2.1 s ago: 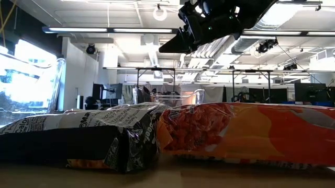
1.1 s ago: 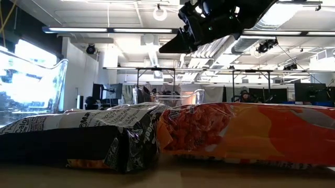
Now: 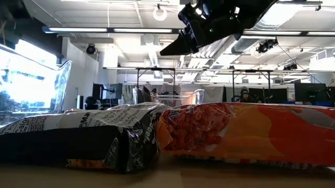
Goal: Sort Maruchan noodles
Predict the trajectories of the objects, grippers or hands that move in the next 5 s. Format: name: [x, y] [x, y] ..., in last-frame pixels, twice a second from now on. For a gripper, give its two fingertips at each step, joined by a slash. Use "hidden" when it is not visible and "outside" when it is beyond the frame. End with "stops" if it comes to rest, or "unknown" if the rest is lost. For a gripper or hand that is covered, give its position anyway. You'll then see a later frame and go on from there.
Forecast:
clear plastic bin: [28, 88] [30, 88] [34, 87] stops
red and yellow Maruchan ramen packet: hidden hidden hidden hidden hidden hidden hidden hidden hidden [100, 90] [124, 77]
robot's left gripper: outside [68, 83]/[68, 83] [78, 52]/[78, 52] [102, 59]/[102, 59] [94, 89]/[98, 90] [93, 107]/[98, 110] [95, 114]/[100, 118] [92, 113]/[92, 113] [92, 93]/[92, 93] [99, 68]/[99, 68] [122, 52]/[122, 52]
robot's right gripper: [161, 53]/[161, 53] [163, 56]/[163, 56] [163, 56]/[163, 56] [167, 55]/[167, 55] [169, 61]/[169, 61] [169, 62]/[169, 62] [169, 62]/[169, 62] [169, 63]/[169, 63] [170, 65]/[170, 65] [171, 68]/[171, 68] [158, 47]/[157, 51]

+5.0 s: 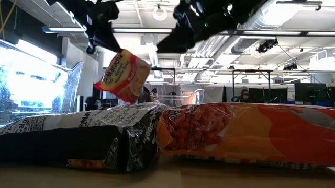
red and yellow Maruchan ramen packet: [124, 77] [136, 74] [142, 70] [154, 53] [179, 21] [193, 6] [195, 3] [194, 4] [192, 15] [190, 28] [188, 37]
robot's left gripper: [122, 52]/[122, 52] [137, 50]/[137, 50] [141, 46]/[141, 46] [128, 20]/[128, 18] [122, 21]/[121, 20] [159, 11]/[160, 2] [179, 5]/outside [183, 4]/[184, 0] [182, 28]/[182, 27] [181, 33]/[181, 32] [180, 33]/[180, 33]
robot's right gripper: [158, 47]/[157, 51] [147, 48]/[145, 54] [146, 63]/[144, 69] [156, 51]/[155, 53] [183, 22]/[182, 25] [196, 4]/[195, 8] [197, 1]/[196, 4] [197, 2]/[195, 8] outside/[212, 8] [198, 12]/[196, 24] [192, 33]/[188, 44]

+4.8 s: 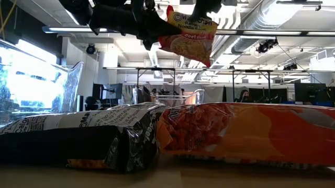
red and yellow Maruchan ramen packet: [188, 37] [188, 38] [205, 23] [259, 13] [303, 4] hidden hidden hidden hidden hidden hidden
robot's left gripper: [180, 33]/[180, 33] [180, 36]/[180, 35] [172, 35]/[173, 32] [171, 32]/[171, 31] [171, 31]/[171, 30] [171, 32]/[171, 30] [171, 33]/[171, 31] [171, 33]/[171, 32] stops
robot's right gripper: [191, 22]/[189, 34] [191, 36]/[189, 42] [209, 22]/[207, 25] outside outside outside outside outside outside outside outside

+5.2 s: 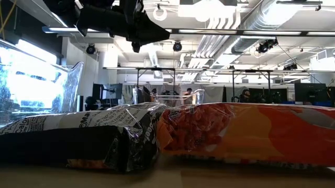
orange Saucy Noods packet: [249, 134] [249, 134] [249, 134] [249, 134] [249, 134] [249, 134] [247, 134] [252, 132] [247, 123] [216, 112] [204, 103]
black and white noodle packet: [79, 138] [79, 138] [79, 138] [79, 138] [79, 138] [79, 138] [79, 138] [79, 138] [83, 138] [85, 137] [85, 137]
robot's left gripper: [170, 36]/[170, 35] [169, 39]/[169, 38] [166, 37]/[165, 35] [174, 48]/[172, 41] [217, 94]/[218, 82] [234, 119]/[239, 109] [236, 130]/[241, 122] [249, 125]/[249, 125] [225, 95]/[225, 95] [209, 88]/[209, 88] [203, 77]/[203, 77]
robot's right gripper: outside outside [272, 20]/[272, 21] [240, 36]/[240, 36] [253, 17]/[253, 17] [255, 21]/[255, 21] [255, 21]/[255, 21] [249, 29]/[249, 29] [240, 38]/[240, 38] [237, 63]/[236, 63] [234, 87]/[235, 97]

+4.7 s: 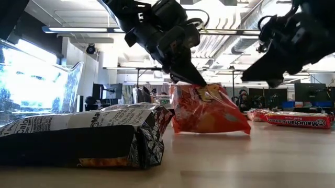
orange Saucy Noods packet: [207, 109] [203, 99] [202, 92] [196, 94] [190, 96] [184, 98] [200, 114] [193, 118] [188, 119] stops
robot's left gripper: [205, 85]/[205, 85] [203, 74]/[203, 74] [202, 66]/[202, 66] [194, 53]/[194, 53] [182, 60]/[182, 60] [183, 61]/[183, 61] [179, 69]/[179, 69] [174, 79]/[174, 79] [166, 91]/[167, 90] [161, 117]/[165, 114] [170, 119]/[174, 111]
robot's right gripper: [242, 75]/[241, 79] [225, 91]/[226, 103] [203, 105]/[203, 116] [195, 102]/[196, 105] [195, 89]/[195, 89] [193, 82]/[194, 86] [186, 79]/[190, 91] [178, 113]/[178, 113] [175, 121]/[175, 121] stops

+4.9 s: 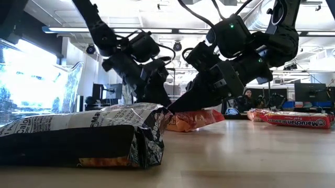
orange Saucy Noods packet: [189, 119] [190, 113] [190, 108] [186, 80] [181, 47] [178, 47] [174, 48] [171, 35] [170, 33] [171, 43] [167, 55]
robot's left gripper: [167, 117]/[171, 110] [177, 116]/[179, 109] [183, 99]/[183, 99] [178, 59]/[178, 59] [178, 23]/[178, 23] [179, 22]/[179, 22] [170, 37]/[170, 37] [162, 18]/[162, 18] [162, 16]/[162, 16] [155, 31]/[156, 28] [151, 29]/[150, 22]
robot's right gripper: [176, 123]/[176, 123] [175, 122]/[175, 122] [193, 96]/[192, 96] [226, 55]/[225, 57] [210, 32]/[208, 45] [214, 25]/[211, 39] [218, 43]/[216, 55] [187, 29]/[185, 44] [176, 30]/[175, 40] [175, 47]/[175, 51] [173, 61]/[172, 63]

